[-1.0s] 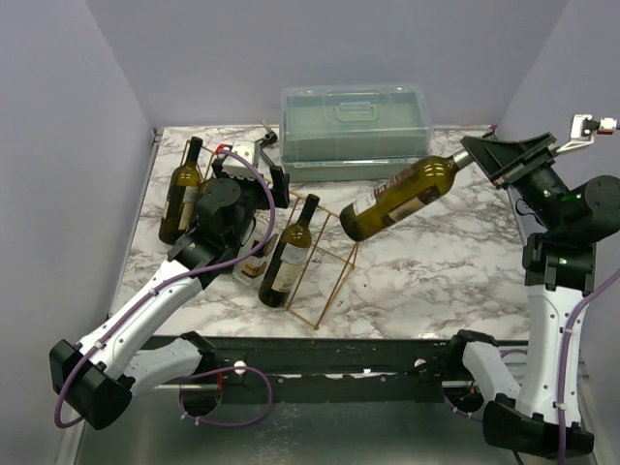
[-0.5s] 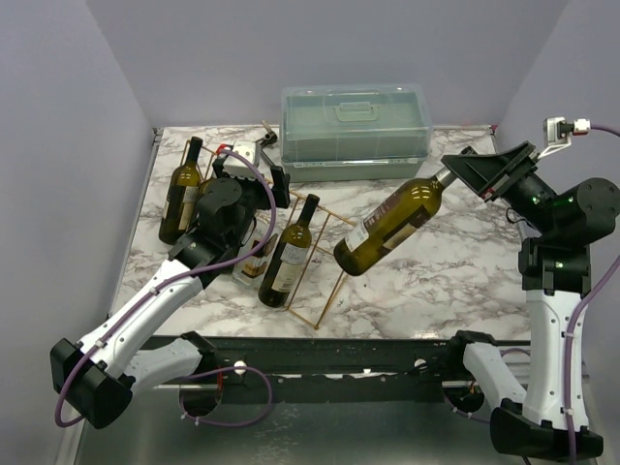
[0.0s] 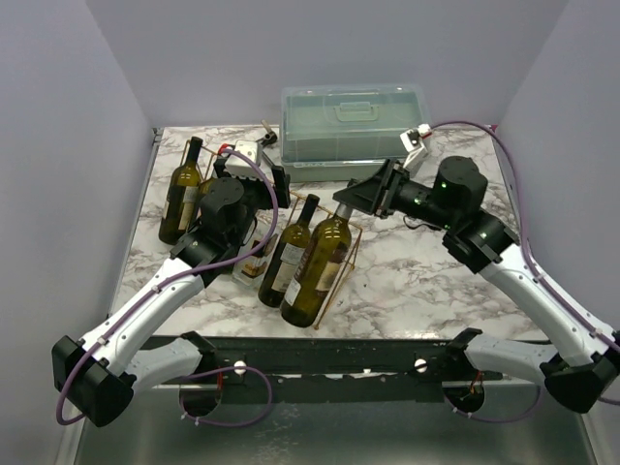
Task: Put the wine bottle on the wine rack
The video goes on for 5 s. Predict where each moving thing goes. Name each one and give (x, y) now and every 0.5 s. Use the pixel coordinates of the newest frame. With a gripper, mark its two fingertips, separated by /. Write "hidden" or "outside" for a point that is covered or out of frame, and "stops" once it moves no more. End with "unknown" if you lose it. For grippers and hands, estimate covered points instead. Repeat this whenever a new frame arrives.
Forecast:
green wine bottle with silver neck: (320, 264) (311, 265) (312, 283) (313, 282) (314, 280) (315, 279) stops
robot's left gripper: (253, 170)/(288, 175) (250, 170)/(286, 174) (250, 169)/(286, 174) (250, 169)/(286, 174) (250, 169)/(286, 174) (250, 169)/(286, 174) (249, 169)/(285, 174) (247, 168)/(284, 173) (247, 168)/(284, 173) (237, 164)/(277, 169) (172, 139)/(217, 143)
robot's right gripper: (338, 193)/(342, 193) (320, 206)/(328, 205) (312, 229)/(322, 227) (315, 233)/(324, 231) (316, 232)/(326, 231) (323, 230)/(333, 230) (328, 227)/(339, 230) (324, 230)/(342, 235) (323, 228)/(344, 234) (336, 216)/(367, 220) (402, 173)/(437, 175)

